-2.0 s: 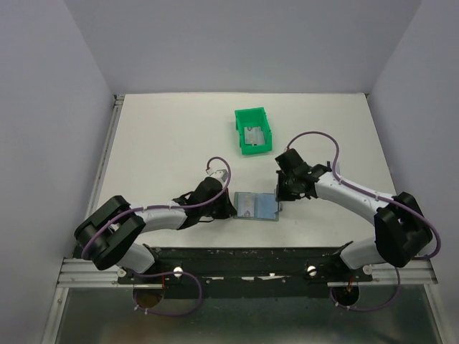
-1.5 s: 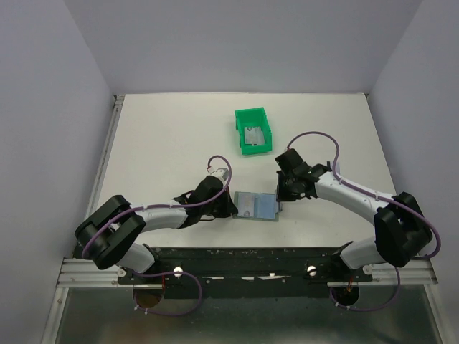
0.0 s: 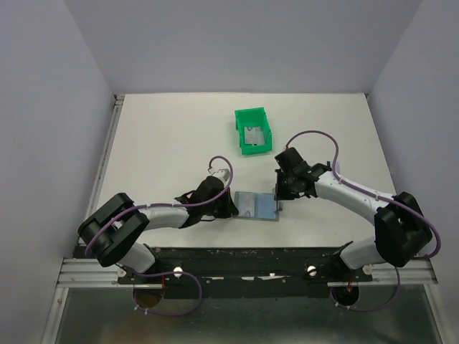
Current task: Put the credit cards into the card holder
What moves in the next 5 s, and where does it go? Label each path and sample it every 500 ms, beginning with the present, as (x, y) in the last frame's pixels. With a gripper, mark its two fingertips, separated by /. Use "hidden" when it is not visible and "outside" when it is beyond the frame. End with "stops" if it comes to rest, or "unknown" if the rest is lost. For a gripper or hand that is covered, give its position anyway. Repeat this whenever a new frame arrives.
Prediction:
grey card with black stripe: (276, 199) (275, 199) (279, 200) (278, 200) (275, 199) (270, 198) (266, 196) (262, 196) (257, 195) (252, 194) (252, 193)
grey-green folding card holder: (257, 206) (257, 206) (257, 206) (257, 206) (257, 206) (257, 206) (257, 205) (252, 204) (251, 202) (247, 201) (246, 201)
robot's left gripper: (239, 211)/(239, 211) (239, 211)/(239, 211) (239, 211)/(239, 211) (239, 211)/(239, 211) (239, 211)/(239, 211) (239, 211)/(239, 211) (239, 211)/(239, 211) (242, 202)/(242, 202) (237, 204)/(237, 204) (231, 201)/(231, 201) (245, 203)/(245, 203)
robot's right gripper: (277, 197)/(277, 197) (277, 198)/(277, 198) (280, 198)/(280, 198) (279, 199)/(279, 199) (275, 198)/(275, 198) (269, 199)/(269, 199) (265, 197)/(265, 197) (260, 197)/(260, 197) (256, 196)/(256, 196) (252, 193)/(252, 193) (252, 193)/(252, 193)

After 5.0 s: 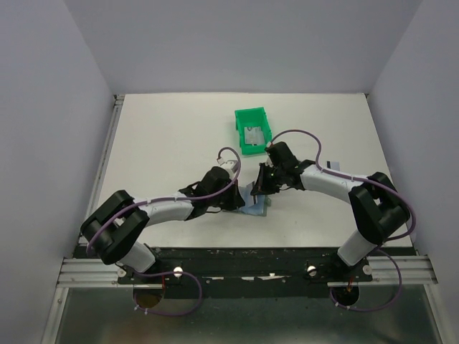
grey card with black stripe: (252, 193) (253, 193) (258, 192) (261, 194) (259, 195) (254, 194) (245, 193) (235, 190) (234, 191) (241, 195) (242, 197)
robot's left gripper: (245, 203)/(245, 203) (248, 204)/(248, 204) (246, 206)/(246, 206) (246, 206)/(246, 206) (246, 206)/(246, 206) (245, 206)/(245, 206) (240, 189)/(240, 189) (229, 193)/(229, 193) (225, 197)/(225, 197) (215, 205)/(215, 205) (219, 204)/(219, 204)
robot's right gripper: (252, 193)/(252, 193) (252, 194)/(252, 194) (256, 189)/(256, 189) (263, 195)/(263, 195) (261, 195)/(261, 195) (255, 195)/(255, 195) (245, 193)/(245, 193) (234, 190)/(234, 190) (234, 190)/(234, 190) (243, 194)/(243, 194) (243, 197)/(243, 197)

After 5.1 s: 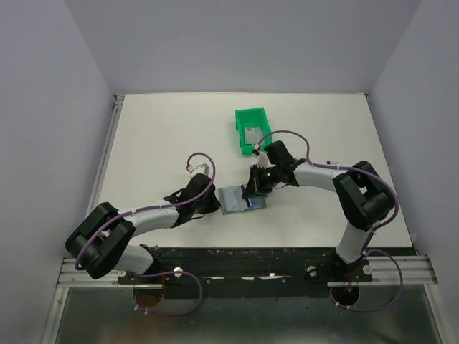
grey card with black stripe: (242, 198) (247, 193) (247, 193) (246, 193) (245, 194) (244, 196) (241, 197) (233, 200) stops
robot's right gripper: (243, 197)/(243, 197) (249, 191)/(249, 191) (248, 192)/(248, 192) (247, 192)/(247, 192) (245, 193)/(245, 193) (245, 196)/(245, 196) (241, 198)/(241, 198) (234, 200)/(234, 200) (236, 197)/(244, 198) (247, 198)/(251, 198) (243, 200)/(246, 200)

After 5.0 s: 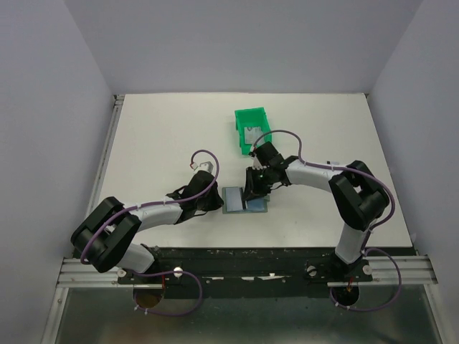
robot's right gripper: (243, 200)/(246, 200) (237, 202)/(240, 203) (241, 197)/(249, 197) (260, 193)/(271, 191) (268, 196)/(273, 195) (270, 195)/(270, 195) (235, 193)/(235, 193) (219, 198)/(222, 199) (232, 178)/(238, 179) (251, 191)/(252, 191) (234, 202)/(236, 202)

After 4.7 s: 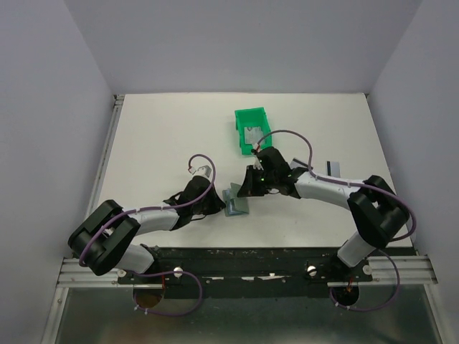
robot's left gripper: (225, 205)/(225, 205) (211, 203)/(211, 203) (219, 205)/(219, 205) (230, 211)/(230, 211) (216, 202)/(216, 202) (217, 191)/(217, 191) (226, 199)/(226, 199) (234, 192)/(234, 192) (228, 192)/(228, 192) (242, 188)/(242, 188) (233, 214)/(233, 214)
robot's right gripper: (238, 195)/(240, 195) (234, 201)/(236, 201) (234, 201)/(237, 201) (234, 201)/(237, 201) (234, 201)/(237, 202) (233, 202)/(236, 202) (233, 202)/(236, 202) (233, 202)/(236, 202) (239, 201)/(244, 201) (255, 193)/(261, 194) (257, 197)/(265, 198)

